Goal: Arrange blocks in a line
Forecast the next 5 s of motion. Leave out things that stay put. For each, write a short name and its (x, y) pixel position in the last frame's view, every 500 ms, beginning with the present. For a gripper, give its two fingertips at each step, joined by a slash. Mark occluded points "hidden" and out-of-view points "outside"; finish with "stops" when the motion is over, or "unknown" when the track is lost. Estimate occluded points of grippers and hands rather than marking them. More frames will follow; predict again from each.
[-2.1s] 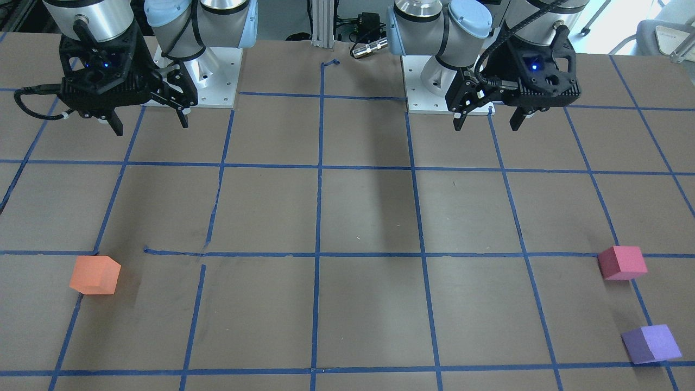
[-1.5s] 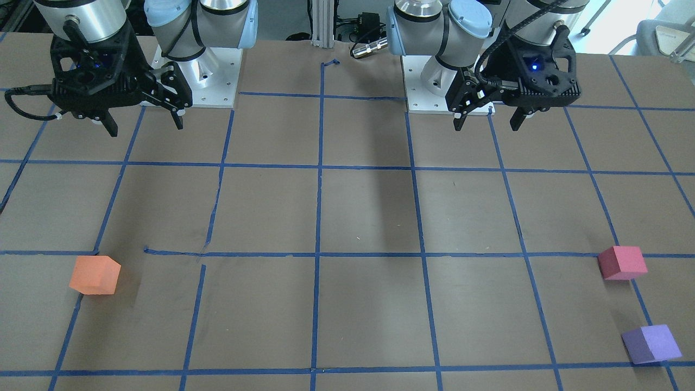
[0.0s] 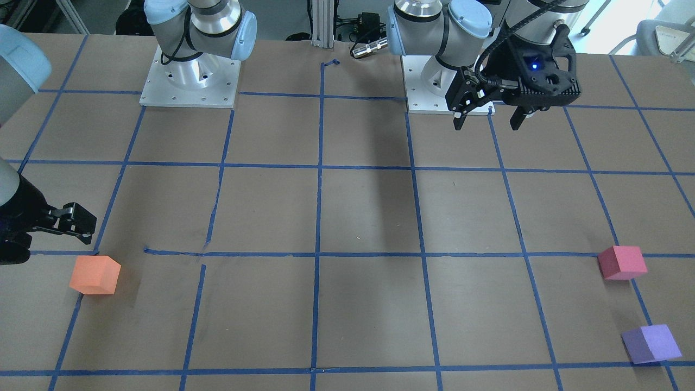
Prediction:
orange block: (96, 275) (96, 275) (96, 275) (96, 275) (102, 275) (119, 274) (136, 273) (179, 272) (270, 272) (324, 272) (327, 275)
robot's right gripper: (88, 239)/(31, 242) (91, 252)/(36, 255) (102, 263)/(51, 266) (106, 274)/(57, 277) (114, 279)/(69, 281) (115, 278)/(73, 279) (115, 276)/(88, 277) (212, 274)/(184, 272) (321, 264)/(295, 261) (341, 273)/(316, 271) (341, 274)/(317, 272)

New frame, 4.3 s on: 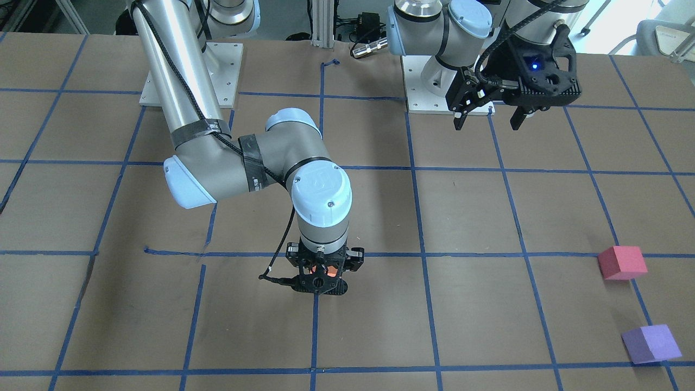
robot's left gripper: (510, 128)/(458, 128) (510, 126)/(458, 126) (512, 126)/(460, 126) (504, 142)/(454, 142) (505, 195)/(456, 199) (457, 237)/(409, 244) (413, 273)/(366, 279) (397, 291)/(351, 294) (365, 279)/(321, 280) (360, 268)/(318, 269) (358, 270)/(317, 271)
robot's right gripper: (338, 270)/(313, 267) (341, 274)/(317, 272) (341, 274)/(317, 273) (346, 277)/(319, 277) (343, 282)/(301, 280) (261, 254)/(213, 253) (202, 179)/(145, 178) (190, 129)/(129, 128) (183, 127)/(122, 123) stops

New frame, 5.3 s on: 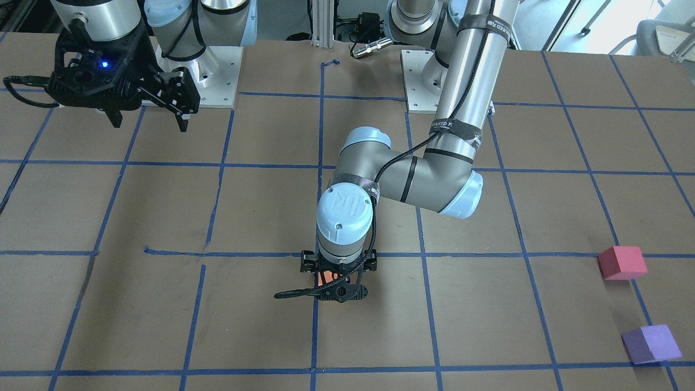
orange block: (332, 274) (334, 275) (335, 276) (351, 279) (413, 283) (526, 287) (598, 292) (623, 300) (649, 307) (642, 305) (640, 305)
robot's left gripper: (358, 271)/(317, 272) (356, 272)/(317, 274) (350, 275)/(320, 277) (349, 277)/(326, 278) (415, 291)/(389, 294) (534, 286)/(507, 288) (618, 298)/(590, 297) (655, 309)/(628, 308) (654, 309)/(629, 307) (647, 310)/(623, 307) (645, 308)/(621, 306)

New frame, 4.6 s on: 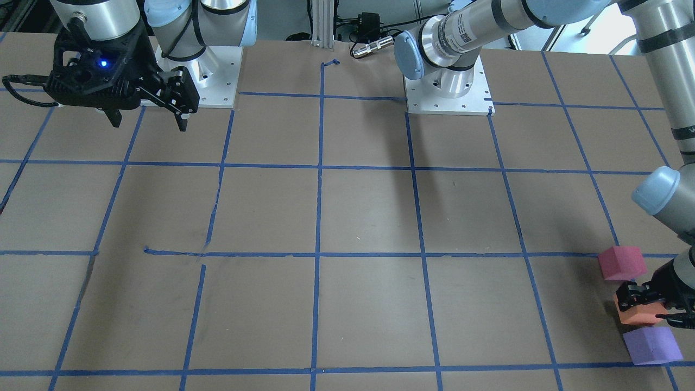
robot's left gripper: (646, 310)/(622, 308) (644, 308)/(621, 306) (645, 309)/(622, 307) (645, 306)/(622, 304) (640, 307)/(617, 306) (638, 308)/(616, 307) (639, 309)/(617, 307) (654, 309)/(615, 306) (684, 289)/(642, 286) outside/(657, 209) (673, 147)/(618, 140)

